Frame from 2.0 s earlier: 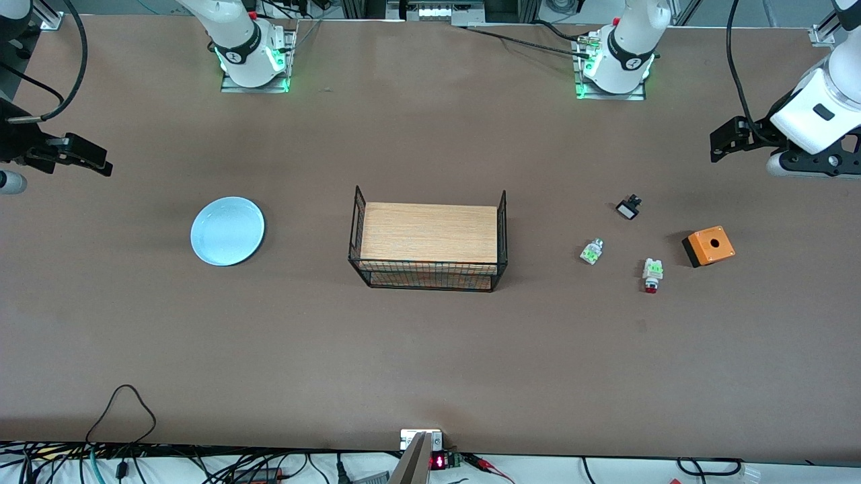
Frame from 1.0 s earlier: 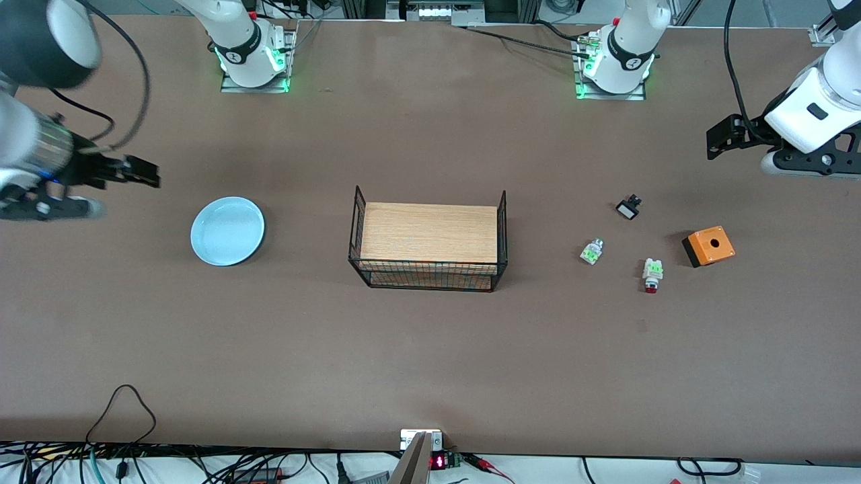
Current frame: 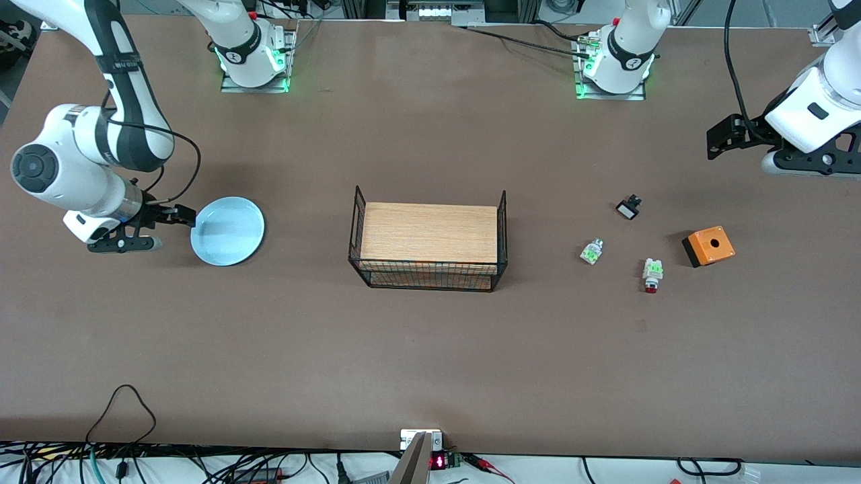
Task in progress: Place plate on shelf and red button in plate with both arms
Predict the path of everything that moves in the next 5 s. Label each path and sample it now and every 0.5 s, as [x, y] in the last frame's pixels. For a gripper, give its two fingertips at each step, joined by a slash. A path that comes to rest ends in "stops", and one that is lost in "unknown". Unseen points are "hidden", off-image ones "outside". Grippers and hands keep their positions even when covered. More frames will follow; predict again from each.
light blue plate: [227, 230] [227, 230] [227, 230] [226, 227] [236, 218] [246, 210] [265, 203] [322, 206] [380, 208] [419, 213] [424, 222]
robot's right gripper: [155, 224]/[193, 222] [170, 226]/[204, 225] [187, 227]/[203, 226] [193, 224]/[196, 223] [168, 211]/[169, 211] [164, 195]/[165, 195] [233, 177]/[234, 178] [326, 159]/[327, 159] [384, 170]/[385, 171] [388, 181]/[389, 181] [396, 192]/[397, 193]

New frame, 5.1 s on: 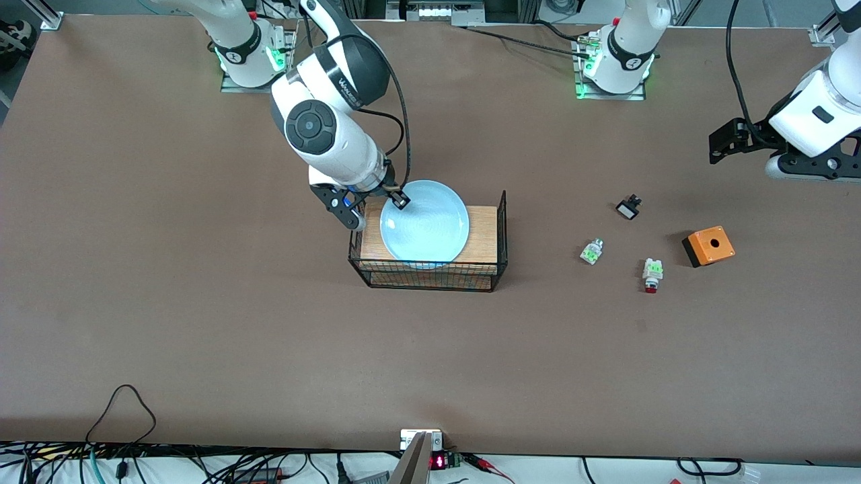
red push button: [652, 274] [652, 274] [652, 274] [652, 274] [652, 274] [652, 274] [652, 274] [652, 274] [652, 274] [651, 270] [647, 248]
robot's left gripper: [712, 159]/[768, 163] [712, 159]/[768, 163] [709, 161]/[764, 164] [700, 167]/[752, 171] [691, 179]/[741, 184] [677, 234]/[721, 238] [657, 266]/[696, 272] [640, 270]/[677, 276] [631, 271]/[661, 278] [646, 273]/[661, 277] [677, 263]/[695, 267]
robot's right gripper: [396, 193]/[397, 194] [380, 196]/[399, 212] [360, 192]/[393, 214] [279, 202]/[323, 212] [153, 220]/[202, 226] [74, 205]/[126, 204] [78, 188]/[128, 189] [76, 173]/[127, 174] stops

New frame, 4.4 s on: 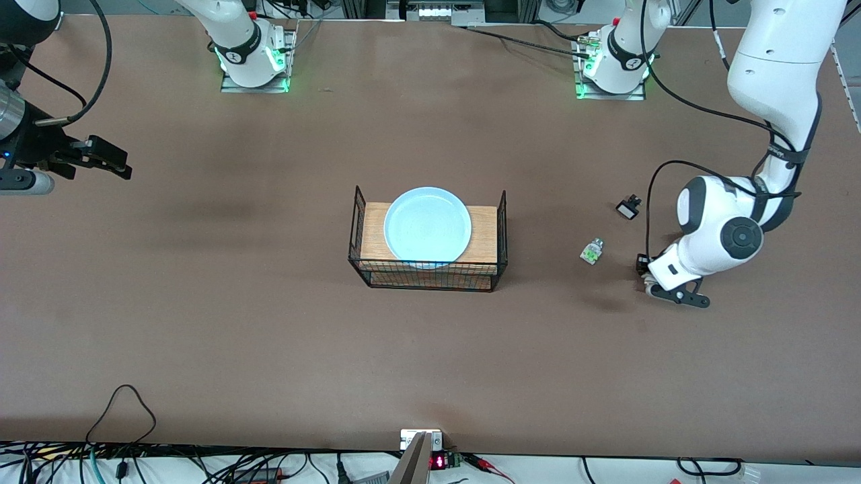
red push button: [652, 274] [648, 253] [643, 231] [558, 196] hidden hidden hidden [439, 229] stops
robot's left gripper: [641, 272]/[656, 275] [675, 268]/[692, 272] [645, 225]/[663, 231] [547, 186]/[566, 191] [457, 198]/[476, 200] [428, 221]/[445, 224] [422, 220]/[453, 225] [472, 197]/[519, 197] [560, 216]/[610, 210] [623, 203]/[677, 206] [682, 197]/[737, 201]

